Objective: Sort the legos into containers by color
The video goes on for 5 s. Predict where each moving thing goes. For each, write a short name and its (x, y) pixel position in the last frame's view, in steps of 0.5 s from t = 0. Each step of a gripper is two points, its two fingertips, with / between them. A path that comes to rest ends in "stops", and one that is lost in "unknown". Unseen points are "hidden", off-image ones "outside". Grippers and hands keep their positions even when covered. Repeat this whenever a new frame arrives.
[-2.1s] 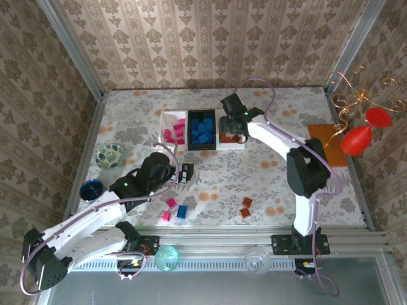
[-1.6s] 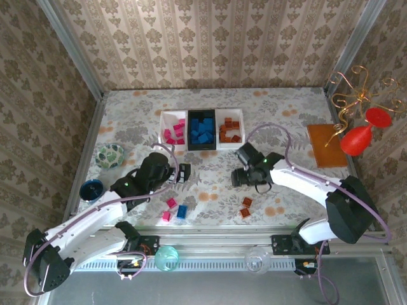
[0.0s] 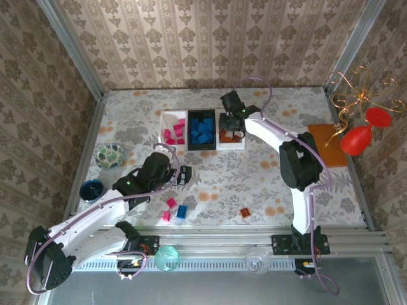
orange lego brick: (245, 213) (245, 213) (245, 213) (246, 213) hidden hidden hidden hidden (222, 122) stops
pink lego brick: (171, 203) (171, 203) (171, 203) (171, 203) (171, 203) (171, 203) (171, 203) (171, 203) hidden hidden (173, 135)
robot's left gripper: (165, 164)/(187, 168) (165, 164)/(187, 168) (164, 164)/(187, 168) (164, 165)/(186, 168) (163, 166)/(185, 169) (163, 166)/(185, 169) (155, 176)/(176, 177) (160, 196)/(177, 196) (163, 203)/(174, 204) (170, 168)/(177, 168) (168, 127)/(176, 126)
robot's right gripper: (225, 123)/(232, 124) (227, 138)/(244, 137) (238, 201)/(254, 196) (240, 212)/(254, 207) (244, 212)/(251, 210) (232, 151)/(238, 151) (221, 119)/(234, 119) (227, 126)/(242, 126) (228, 124)/(243, 125) (231, 132)/(246, 133) (236, 139)/(251, 141)

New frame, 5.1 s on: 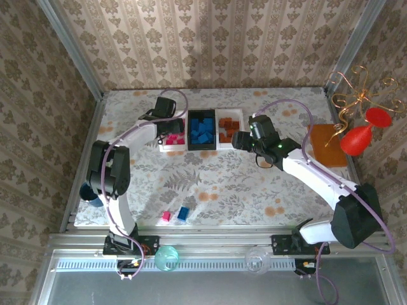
pink lego brick: (166, 216) (166, 216) (166, 216) hidden hidden hidden hidden hidden hidden (175, 140) hidden
robot's left gripper: (166, 128)/(179, 126) (168, 154)/(183, 155) (158, 207)/(172, 208) (162, 216)/(170, 216) (167, 178)/(172, 178) (168, 131)/(172, 130) (171, 140)/(186, 140) (172, 199)/(188, 203) (175, 211)/(190, 215) (183, 204)/(189, 205) (196, 124)/(202, 125)

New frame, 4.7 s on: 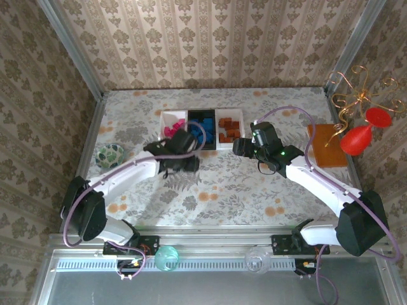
robot's left gripper: (189, 165)/(195, 166) (199, 121)/(205, 121) (182, 113)/(204, 115) (140, 131)/(164, 130) (123, 136)/(146, 137) (126, 143)/(148, 146) (122, 143)/(145, 143) (119, 143)/(141, 142) stops
robot's right gripper: (237, 145)/(252, 146) (239, 143)/(254, 145) (240, 141)/(258, 143) (245, 139)/(267, 145) (253, 140)/(274, 147) (259, 135)/(281, 143) (277, 130)/(300, 137) (281, 129)/(305, 132) (277, 140)/(299, 143) stops

